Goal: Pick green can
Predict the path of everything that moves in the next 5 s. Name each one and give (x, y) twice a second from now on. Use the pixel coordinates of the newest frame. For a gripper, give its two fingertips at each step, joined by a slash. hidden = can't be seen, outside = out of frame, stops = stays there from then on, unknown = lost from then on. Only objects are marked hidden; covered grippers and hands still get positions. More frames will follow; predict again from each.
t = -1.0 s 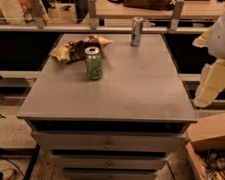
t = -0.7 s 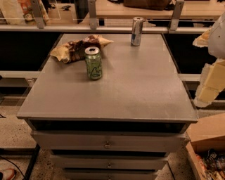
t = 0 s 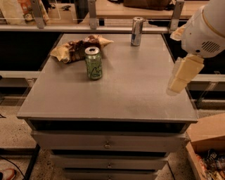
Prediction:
robot gripper: (171, 93)/(172, 37) (147, 86)/(153, 34) (144, 85)/(152, 33) (128, 79)/(141, 34) (113, 75)/(131, 35) (101, 73)/(122, 35) (95, 72)/(115, 36) (88, 73)/(107, 38) (84, 74)/(101, 40) (82, 75)/(97, 44) (79, 73)/(92, 47)

